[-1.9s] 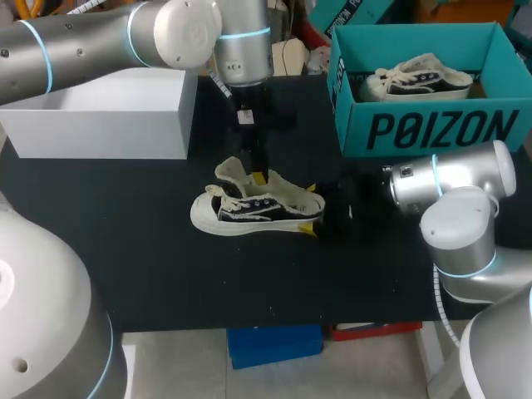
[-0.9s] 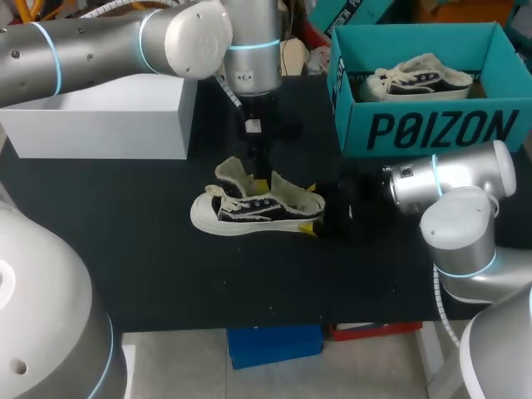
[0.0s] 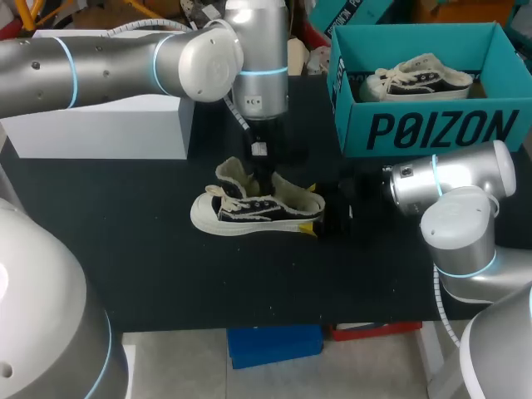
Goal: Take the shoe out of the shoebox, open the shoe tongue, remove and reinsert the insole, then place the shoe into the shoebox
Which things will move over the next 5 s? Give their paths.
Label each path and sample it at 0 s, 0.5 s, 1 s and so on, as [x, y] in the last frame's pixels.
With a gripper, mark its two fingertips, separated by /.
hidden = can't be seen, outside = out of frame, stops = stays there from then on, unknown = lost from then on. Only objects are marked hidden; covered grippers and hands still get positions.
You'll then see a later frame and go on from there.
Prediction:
robot's left gripper: [269, 214]/[269, 214] [271, 223]/[271, 223] [272, 224]/[272, 225] [274, 221]/[271, 228] [271, 217]/[268, 227] [266, 211]/[264, 223] [265, 207]/[265, 220] [264, 212]/[264, 216] [262, 213]/[262, 213] [262, 212]/[262, 212] [264, 204]/[264, 204]

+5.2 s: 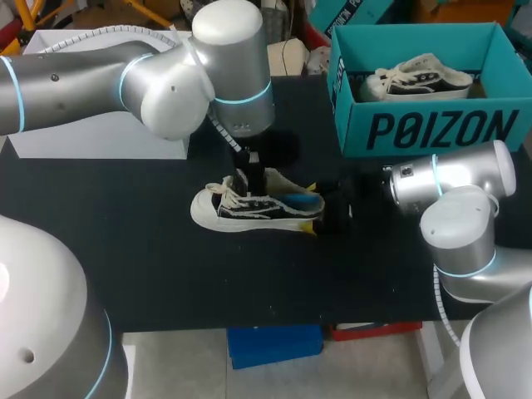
blue and white insole: [263, 206] [265, 206] [267, 206] [269, 206] [271, 205] [273, 201] [275, 196] [278, 192] [284, 171] [290, 158] [290, 144]
robot's left gripper: [264, 197]/[264, 197] [273, 204]/[273, 206] [283, 201]/[281, 212] [297, 203]/[296, 215] [304, 203]/[304, 211] [304, 204]/[304, 206] [299, 207]/[299, 210] [296, 187]/[295, 189] [302, 149]/[301, 151] [297, 143]/[296, 145] [294, 123]/[293, 124]

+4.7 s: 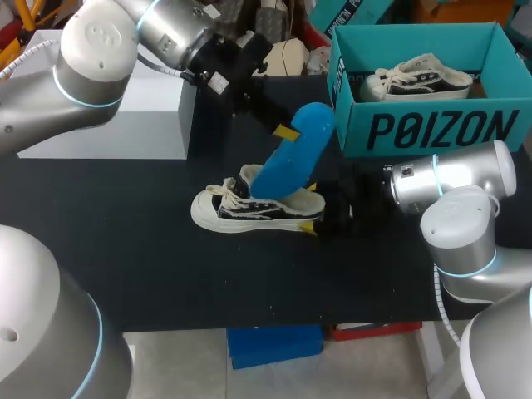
blue and white insole: [293, 155] [288, 136] [288, 117] [294, 96] [308, 88] [313, 92] stops
robot's left gripper: [299, 136]/[298, 137] [289, 108]/[289, 109] [277, 79]/[276, 80] [283, 60]/[282, 61] [297, 52]/[296, 53] [298, 56]/[297, 57] stops
robot's right gripper: [299, 227]/[301, 200] [299, 227]/[301, 200] [299, 227]/[301, 200] [299, 227]/[301, 200] [299, 227]/[301, 200] [303, 230]/[305, 199] [323, 228]/[327, 198] [323, 227]/[326, 195] [319, 220]/[322, 188] [313, 221]/[315, 190] [311, 221]/[313, 190]

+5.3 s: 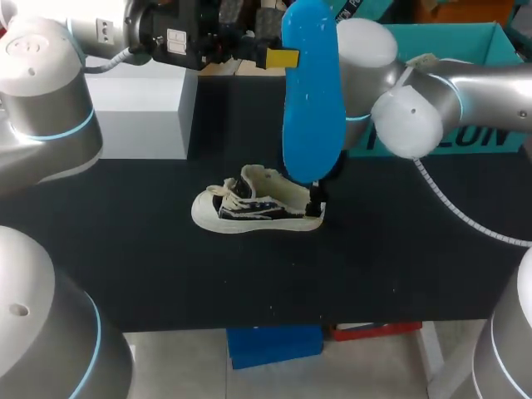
robot's right gripper: [306, 218]/[307, 186] [309, 218]/[309, 186] [313, 221]/[314, 190] [312, 223]/[314, 193] [313, 226]/[316, 195] [320, 226]/[322, 195] [327, 212]/[329, 180] [309, 208]/[309, 175] [296, 204]/[296, 172] [286, 200]/[285, 170] [273, 197]/[272, 168]

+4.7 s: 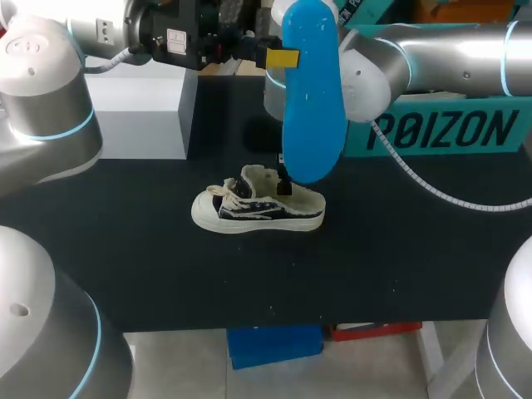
black and white canvas sneaker: [258, 205] [258, 205] [258, 203] [260, 192] [262, 171] [266, 155] [263, 153] [268, 162] [270, 164] [275, 170] [275, 170]
robot's right gripper: [280, 198]/[279, 168] [268, 197]/[268, 168] [268, 188]/[268, 181] [268, 181]/[268, 181] [271, 155]/[272, 154] [275, 142]/[275, 142] [277, 150]/[277, 150] [279, 149]/[279, 149] [283, 158]/[283, 158] [273, 157]/[290, 160] [265, 139]/[299, 150]

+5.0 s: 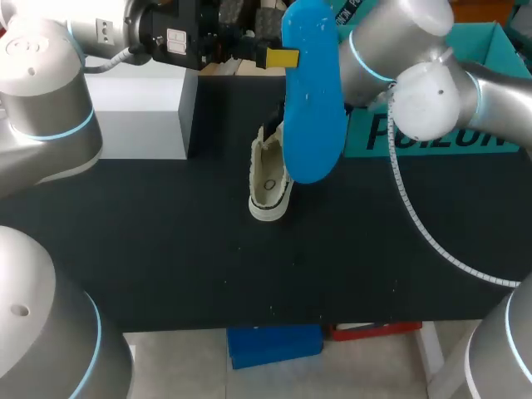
blue and white insole: [313, 92] [313, 92] [313, 92] [313, 92] [313, 92] [321, 117] [320, 137] [313, 155] [302, 167] [292, 169] [284, 168]
robot's left gripper: [298, 56]/[298, 57] [298, 56]/[298, 57] [298, 56]/[298, 57] [298, 56]/[298, 57] [298, 56]/[298, 57] [317, 102]/[316, 105] [309, 116]/[308, 119] [303, 149]/[302, 153] [288, 179]/[287, 182] [277, 194]/[276, 196] [261, 220]/[260, 222]
robot's right gripper: [265, 139]/[299, 150] [275, 135]/[304, 151] [288, 115]/[309, 135] [294, 99]/[306, 124] [298, 94]/[306, 122] stops

